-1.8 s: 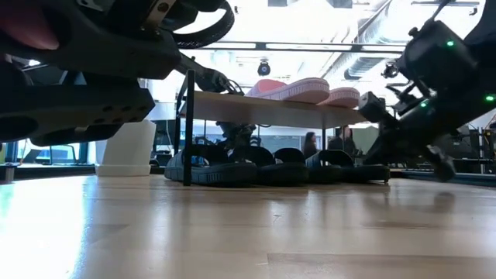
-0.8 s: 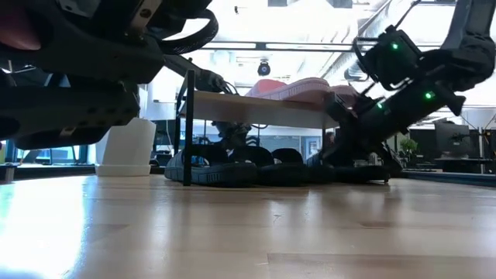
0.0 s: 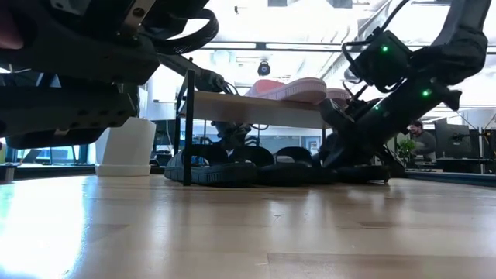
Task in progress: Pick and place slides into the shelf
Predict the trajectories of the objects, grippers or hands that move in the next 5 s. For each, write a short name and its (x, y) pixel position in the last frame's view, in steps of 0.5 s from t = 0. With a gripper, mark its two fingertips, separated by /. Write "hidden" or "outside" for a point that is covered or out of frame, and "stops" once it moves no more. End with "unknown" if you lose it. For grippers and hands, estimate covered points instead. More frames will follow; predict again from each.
black slide sandal: (304, 166) (305, 166) (307, 166) (309, 166) (312, 166) stops
robot's left gripper: (244, 161)/(245, 160) (244, 161)/(245, 160) (244, 161)/(245, 160) (244, 161)/(244, 161) (243, 161)/(244, 161) (243, 161)/(244, 161) (243, 161)/(244, 161) (243, 161)/(244, 161) (243, 161)/(244, 161) (241, 148)/(241, 147) (237, 107)/(238, 106)
robot's right gripper: (325, 167)/(325, 167) (331, 170)/(331, 170) (337, 170)/(337, 170) (344, 172)/(344, 172) (356, 173)/(356, 173) (356, 171)/(356, 171) (355, 163)/(355, 163) (335, 143)/(335, 143) (312, 87)/(312, 88) (339, 92)/(339, 92) (327, 113)/(327, 113)

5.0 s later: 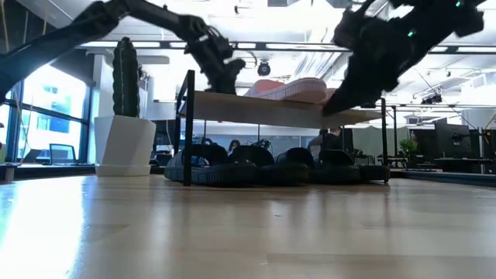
black slide sandal: (211, 166) (211, 166) (211, 166) (211, 166) (211, 166) (211, 166) (211, 166) (211, 166) (215, 166) (222, 167) (222, 167)
black slide sandal: (266, 167) (266, 167) (266, 167) (266, 167) (266, 167) (266, 167) (266, 167) (266, 167) (270, 167) (278, 167) (278, 167)
robot's left gripper: (237, 107)/(238, 106) (222, 69)/(223, 68) (188, 21)/(188, 21) (162, 61)/(163, 61) (150, 122)/(151, 121) (142, 151)/(143, 151) (148, 157)/(148, 157) (164, 168)/(164, 168) (170, 176)/(170, 176) (179, 176)/(179, 176) (179, 174)/(179, 174)
robot's right gripper: (327, 113)/(327, 113) (300, 157)/(300, 157) (329, 157)/(329, 157) (390, 128)/(390, 128) (400, 133)/(400, 133) (401, 135)/(401, 135) (398, 133)/(398, 133) stops

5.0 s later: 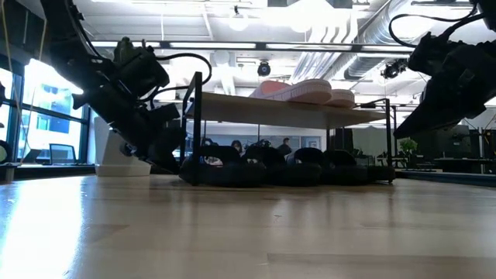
robot's right gripper: (395, 136)/(395, 136) (397, 155)/(397, 155) (388, 165)/(388, 165) (378, 160)/(378, 160) (376, 161)/(376, 161) (364, 164)/(364, 164) (367, 178)/(367, 178) (359, 179)/(359, 179) (349, 177)/(349, 177) (350, 182)/(350, 182) (350, 182)/(350, 182)

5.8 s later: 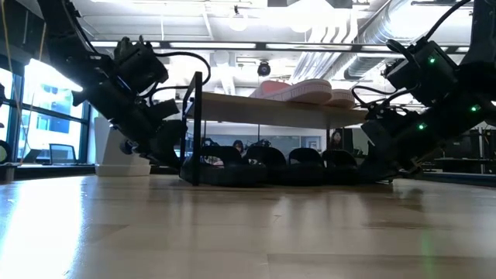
robot's left gripper: (181, 170)/(181, 170) (174, 175)/(174, 175) (170, 153)/(170, 153) (176, 100)/(176, 100) (186, 61)/(186, 61) (184, 66)/(184, 66) stops
robot's right gripper: (351, 182)/(351, 182) (351, 183)/(351, 183) (362, 174)/(362, 174) (377, 71)/(377, 71) (342, 45)/(341, 43) (312, 88)/(311, 85) (306, 94)/(306, 89) (305, 102)/(304, 100) (304, 99)/(304, 99) (312, 98)/(312, 98) (314, 91)/(314, 91)

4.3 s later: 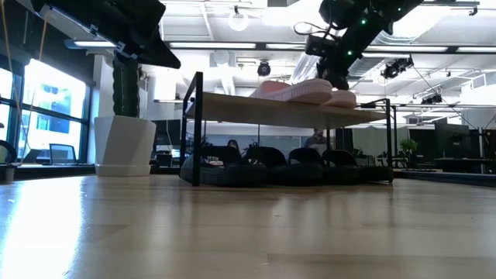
robot's left gripper: (183, 67)/(183, 67) (183, 67)/(183, 67) (183, 67)/(183, 67) (183, 67)/(183, 67) (184, 67)/(184, 67) (202, 15)/(202, 15) outside outside outside outside outside
robot's right gripper: (308, 95)/(308, 95) (312, 93)/(312, 93) (315, 93)/(315, 93) (312, 93)/(312, 92) (315, 88)/(315, 85) (333, 49)/(333, 53) outside outside outside outside outside

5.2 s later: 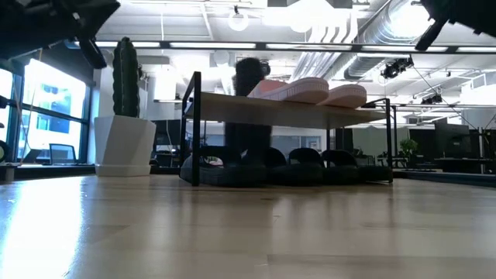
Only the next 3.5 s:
robot's left gripper: (122, 3)/(122, 3) (133, 33)/(133, 33) (137, 75)/(137, 75) (139, 82)/(139, 82) stops
robot's right gripper: outside (394, 14)/(394, 14) (379, 76)/(379, 76) (376, 86)/(376, 86) stops

